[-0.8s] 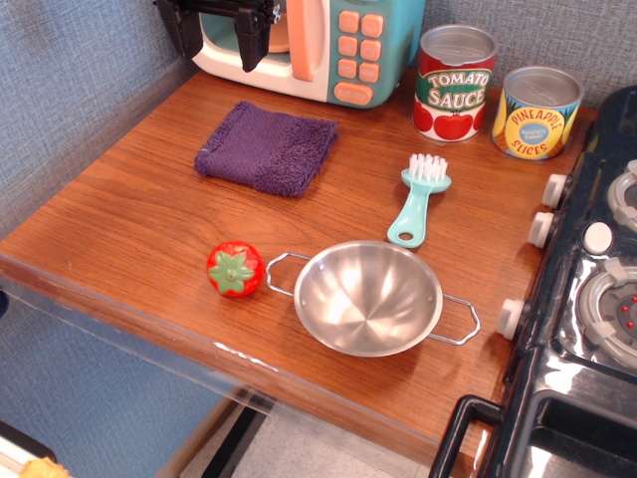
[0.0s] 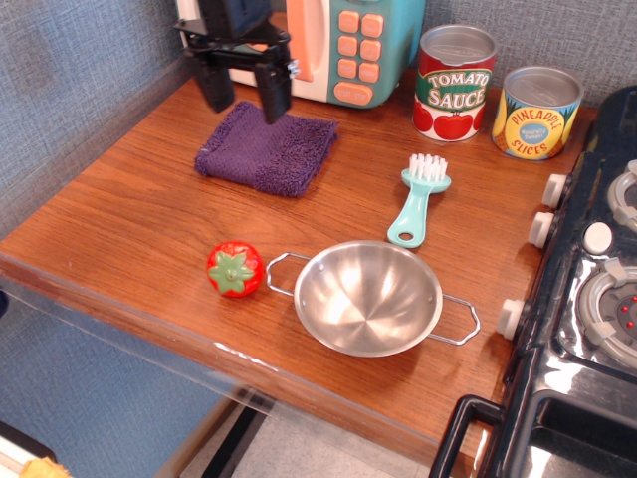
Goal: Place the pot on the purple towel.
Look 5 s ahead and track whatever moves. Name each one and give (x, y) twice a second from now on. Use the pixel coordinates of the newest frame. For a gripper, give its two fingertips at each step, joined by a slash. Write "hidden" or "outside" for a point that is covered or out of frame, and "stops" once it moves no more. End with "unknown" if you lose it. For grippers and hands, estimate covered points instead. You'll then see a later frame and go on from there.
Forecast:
silver two-handled pot: (368, 299) (368, 299) (368, 299) (368, 299) (368, 299) (367, 285) (358, 218) (350, 151) (311, 125) (282, 121) (271, 123)
black robot gripper: (221, 109)/(274, 122) (273, 156)/(322, 182) (299, 180)/(342, 218) (306, 215)/(348, 258) (313, 238)/(349, 283) (323, 248)/(339, 268) (312, 184)/(325, 199) (301, 119)/(312, 130) (261, 100)/(274, 109) (234, 97)/(246, 107) (218, 101)/(240, 114)

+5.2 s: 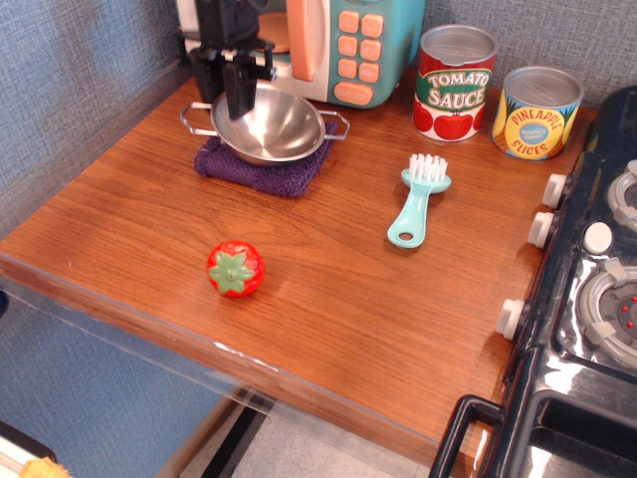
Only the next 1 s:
black robot gripper: (211, 103)/(239, 117) (202, 81)/(249, 96) (201, 63)/(257, 84)

